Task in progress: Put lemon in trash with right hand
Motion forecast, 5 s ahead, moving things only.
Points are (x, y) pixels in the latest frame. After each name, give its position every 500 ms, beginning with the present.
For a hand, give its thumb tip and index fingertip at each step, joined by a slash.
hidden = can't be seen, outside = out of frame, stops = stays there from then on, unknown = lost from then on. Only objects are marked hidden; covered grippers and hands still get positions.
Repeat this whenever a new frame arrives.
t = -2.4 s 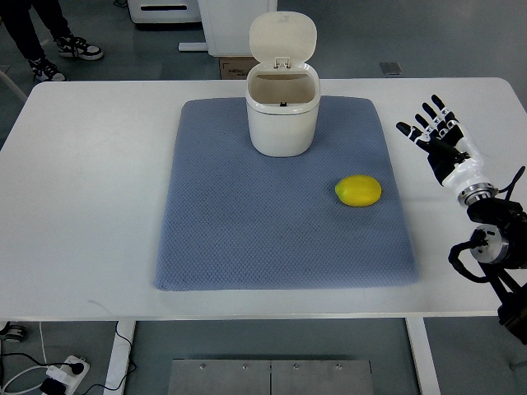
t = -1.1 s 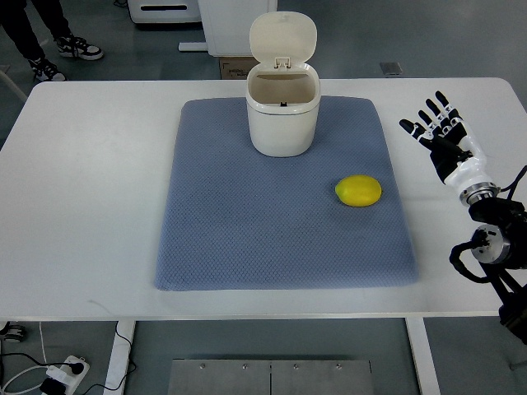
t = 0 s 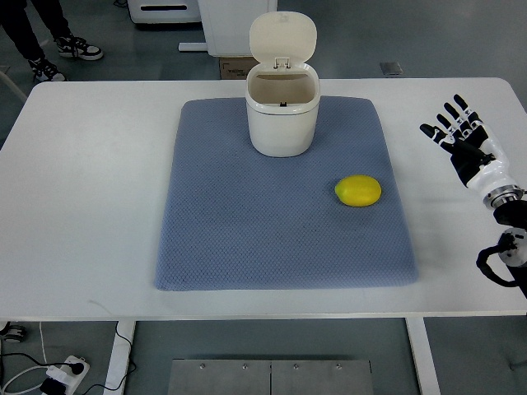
yellow lemon: (358, 191) (358, 191) (358, 191) (358, 191) (358, 191) (358, 191) (358, 191) (357, 190) (354, 188) (369, 157) (378, 107)
black and white five-fingered robot hand: (422, 127)/(455, 95) (394, 150)/(426, 101) (369, 167)/(396, 107) (355, 180)/(377, 113) (347, 192)/(365, 122) (347, 205)/(363, 137) (349, 208)/(362, 147) (348, 205)/(356, 156) (347, 201)/(349, 167) (361, 169)/(362, 138) (370, 120)/(370, 88)

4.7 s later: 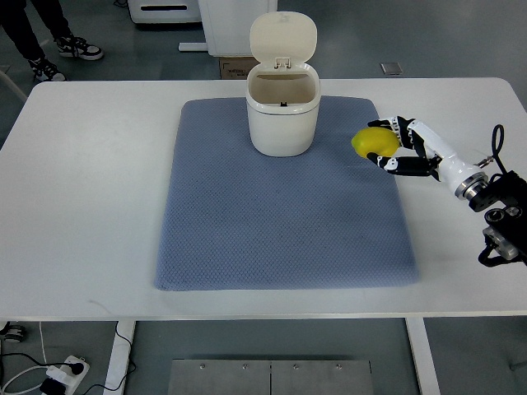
yellow lemon: (375, 143) (374, 92) (355, 62) (324, 57) (297, 65) (292, 70) hidden hidden hidden hidden hidden
black and white five-fingered robot hand: (368, 155)/(368, 124) (366, 106)/(365, 73) (347, 77)/(343, 44) (317, 72)/(311, 39) (291, 80)/(284, 48) (285, 84)/(279, 53) (286, 91)/(280, 44) (293, 101)/(287, 30) (330, 106)/(325, 35) (376, 82)/(396, 19) (387, 87)/(414, 41)

